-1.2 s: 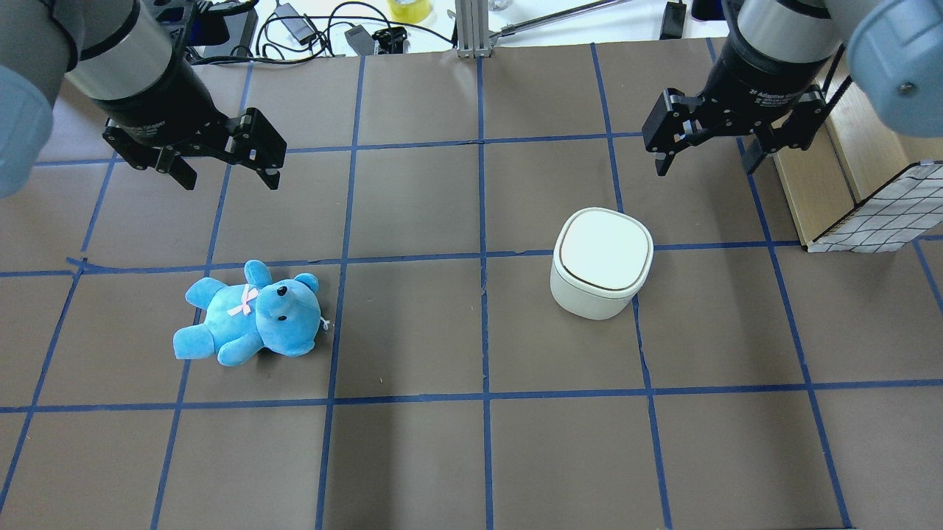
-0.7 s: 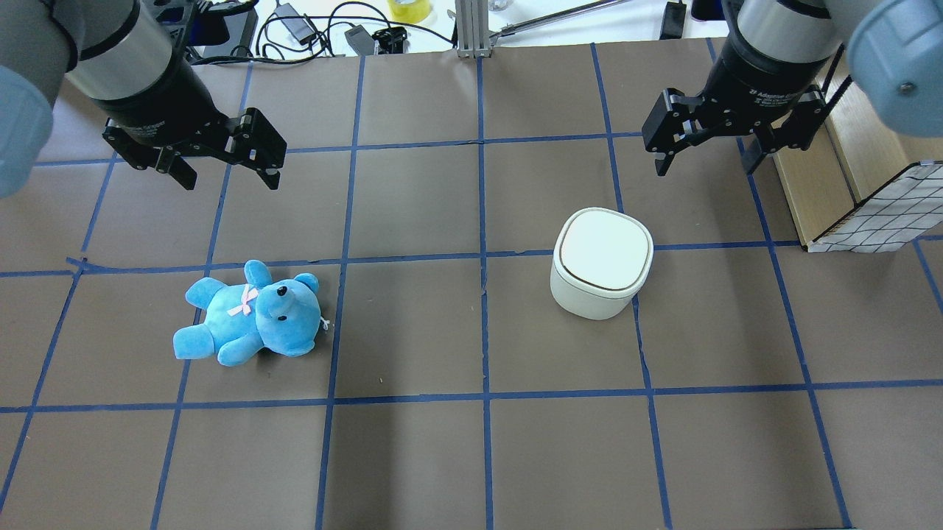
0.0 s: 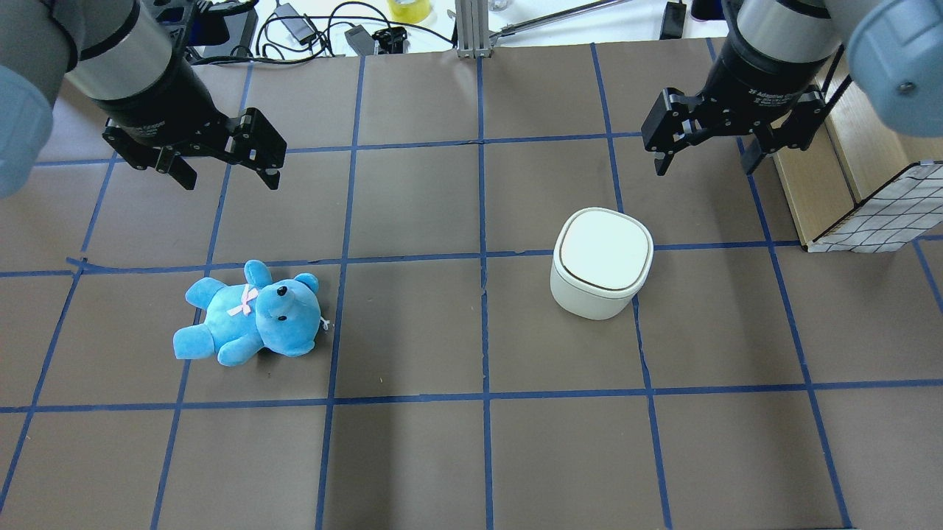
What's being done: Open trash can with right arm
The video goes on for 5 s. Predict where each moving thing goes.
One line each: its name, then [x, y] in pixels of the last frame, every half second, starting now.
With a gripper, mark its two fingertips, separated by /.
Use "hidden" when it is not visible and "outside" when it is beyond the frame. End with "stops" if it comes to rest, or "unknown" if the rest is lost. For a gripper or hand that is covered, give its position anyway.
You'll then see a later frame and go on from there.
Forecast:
robot's right gripper: [662, 168]/[742, 167] [648, 166]/[728, 169] [610, 178]/[659, 180] [618, 217]/[618, 217] [610, 224]/[610, 224] [609, 222]/[609, 222] [611, 239]/[611, 239] [610, 244]/[610, 244] [613, 243]/[613, 243] [621, 224]/[621, 224] [636, 194]/[636, 194]

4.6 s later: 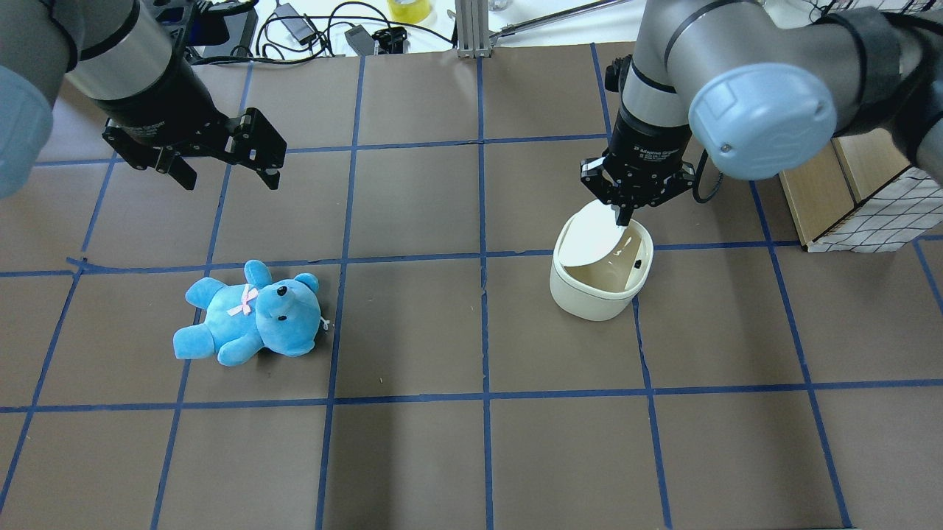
robot's right gripper: [623, 219]/[623, 219] [639, 189]/[639, 189] [650, 172]/[674, 170] [651, 158]/[720, 151] [653, 154]/[730, 150] [657, 150]/[734, 145] [663, 143]/[740, 139] stops

